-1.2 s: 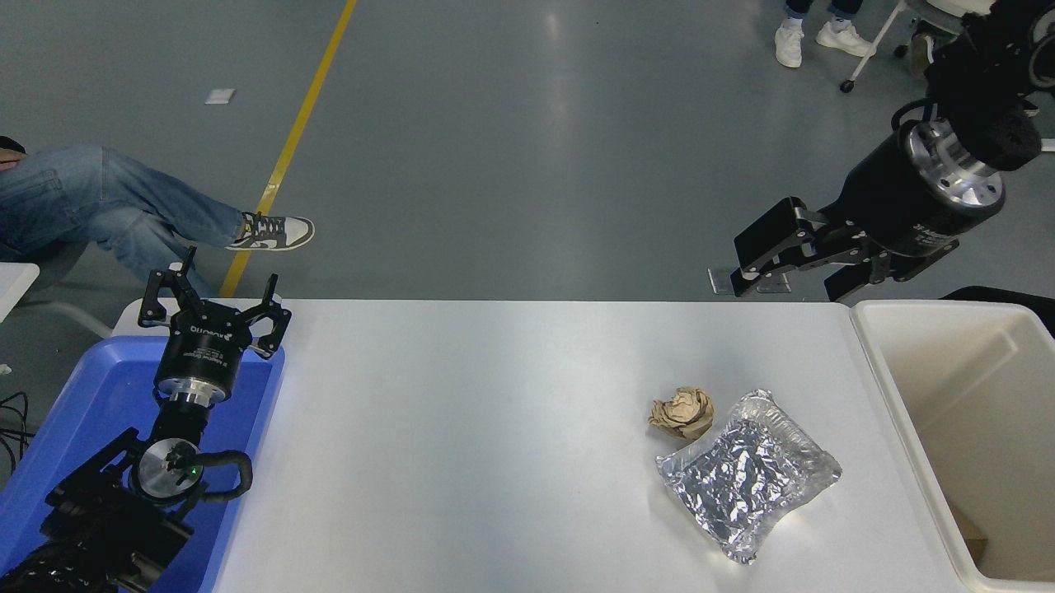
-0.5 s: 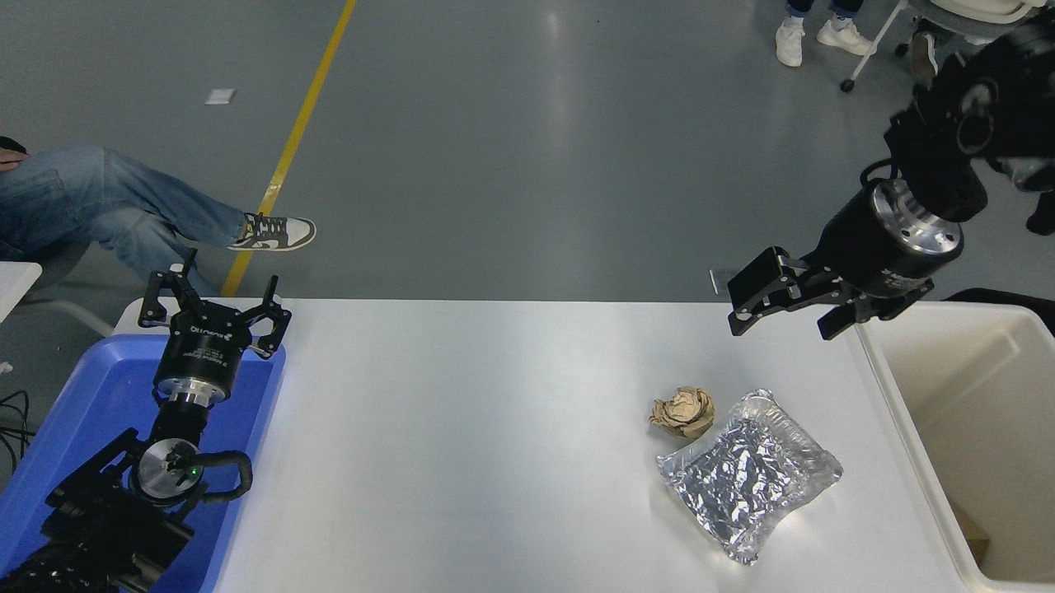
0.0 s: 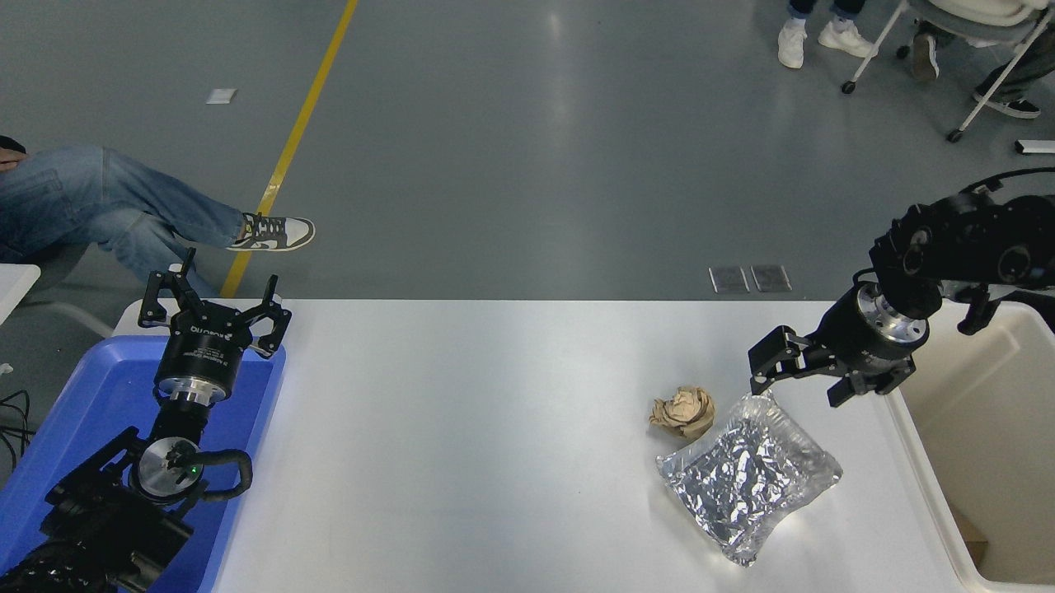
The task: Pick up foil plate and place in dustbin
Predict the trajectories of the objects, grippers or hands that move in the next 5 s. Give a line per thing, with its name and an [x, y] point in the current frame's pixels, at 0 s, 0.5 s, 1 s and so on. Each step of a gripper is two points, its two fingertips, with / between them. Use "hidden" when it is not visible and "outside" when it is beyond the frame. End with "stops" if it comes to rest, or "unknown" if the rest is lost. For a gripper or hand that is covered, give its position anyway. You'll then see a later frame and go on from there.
crumpled foil plate: [748, 473] [748, 473] [746, 468] [754, 449] [787, 407] [832, 316] [850, 238] [956, 259] [1043, 339] [1014, 419] [1001, 511]
crumpled brown paper ball: [682, 412] [682, 412] [681, 409] [676, 390] [671, 361] stops
robot's right gripper: [763, 391]/[836, 401] [785, 439]/[851, 442] [800, 434]/[800, 434] [799, 429]/[799, 429] [849, 394]/[849, 394] [915, 278]/[915, 278] [922, 188]/[922, 188] [1045, 193]/[1045, 193] outside outside outside

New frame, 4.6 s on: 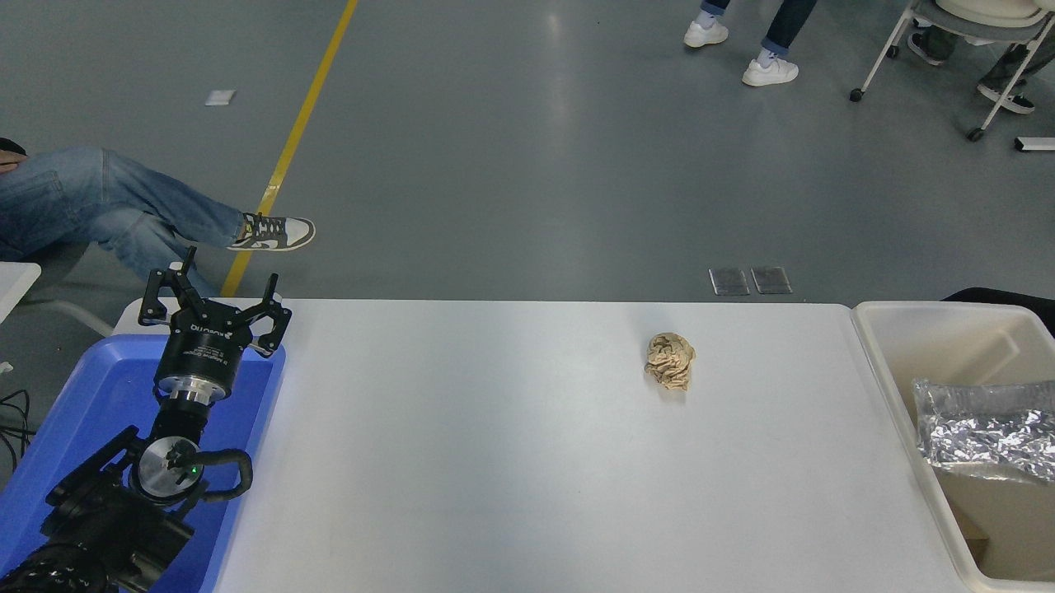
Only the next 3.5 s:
crumpled foil plate: [1009, 430] [999, 529] hidden hidden hidden hidden hidden hidden
robot's right gripper: outside [1052, 429]/outside [942, 331]/[1022, 338] [750, 237]/[819, 248] [687, 274]/[762, 272] [739, 283]/[818, 285] [735, 267]/[814, 269] [732, 256]/[817, 273]

